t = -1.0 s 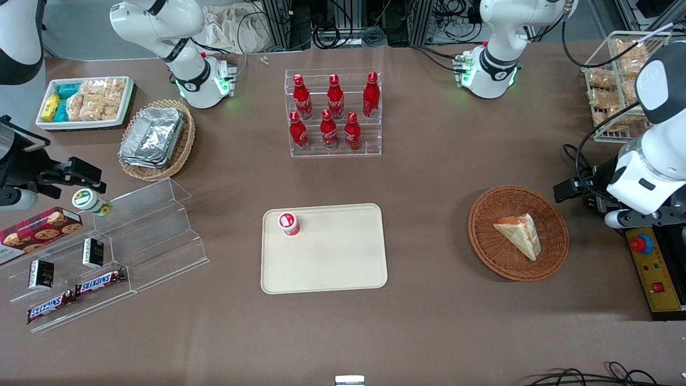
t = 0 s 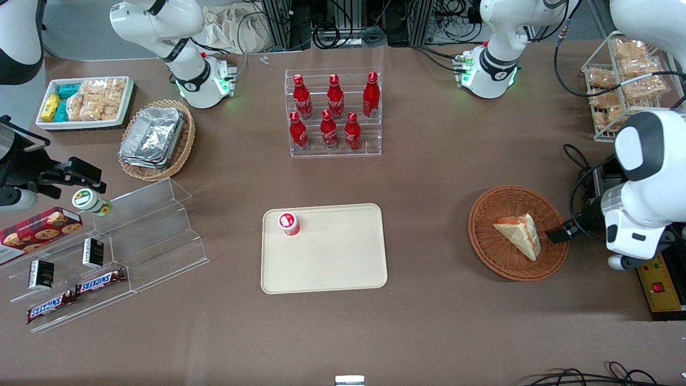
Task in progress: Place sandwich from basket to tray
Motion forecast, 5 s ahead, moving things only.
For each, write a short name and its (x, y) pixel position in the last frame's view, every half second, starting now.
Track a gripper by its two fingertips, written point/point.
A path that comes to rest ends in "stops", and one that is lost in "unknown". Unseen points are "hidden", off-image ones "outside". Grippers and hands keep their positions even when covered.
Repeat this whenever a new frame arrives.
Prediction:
triangular sandwich: (520, 234) (520, 234) (520, 234) (520, 234) (520, 234) (520, 234) (524, 233) (545, 230) (550, 220) (453, 219) (376, 242)
gripper: (549, 237)/(576, 220) (527, 241)/(549, 220) (520, 238)/(539, 218) (520, 235)/(539, 216) (517, 236)/(535, 218) (512, 239)/(528, 221) (515, 234)/(520, 228) (532, 231)/(536, 227) (556, 213)/(563, 210) (443, 206)/(451, 205) (369, 231)/(376, 231)

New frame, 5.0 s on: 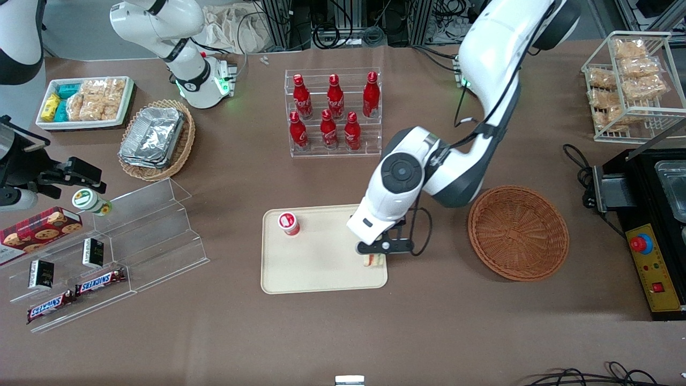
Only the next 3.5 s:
triangular sandwich: (372, 243) (359, 252) stops
gripper: (367, 232)/(374, 231) (355, 244)/(361, 243) (357, 244)/(362, 244) (356, 245)/(367, 244) (350, 244)/(379, 243) (403, 252)/(437, 245) (481, 233)/(518, 224) (543, 205)/(582, 200)

